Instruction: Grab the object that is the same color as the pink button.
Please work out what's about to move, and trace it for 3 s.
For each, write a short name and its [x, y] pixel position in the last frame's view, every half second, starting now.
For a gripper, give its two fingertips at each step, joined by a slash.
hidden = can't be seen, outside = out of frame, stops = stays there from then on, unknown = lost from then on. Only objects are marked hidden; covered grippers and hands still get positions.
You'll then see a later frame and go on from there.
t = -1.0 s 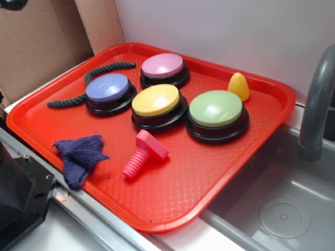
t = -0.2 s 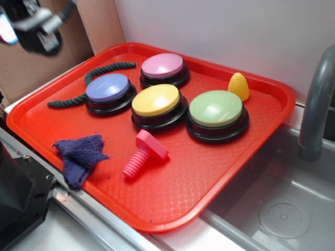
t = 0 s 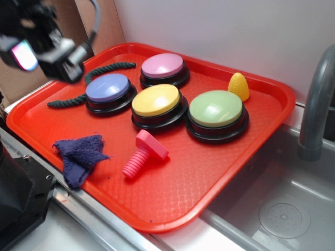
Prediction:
pink toy screw: [145, 153] [145, 153] [145, 153] [146, 150] [139, 142] [105, 72] [72, 13]
robot's right gripper: [35, 71]/[71, 79] [82, 125]/[120, 133] [124, 152]/[161, 161] [142, 156]/[170, 163] [139, 146]/[159, 149] [105, 80]/[125, 82] [57, 12]/[76, 13]

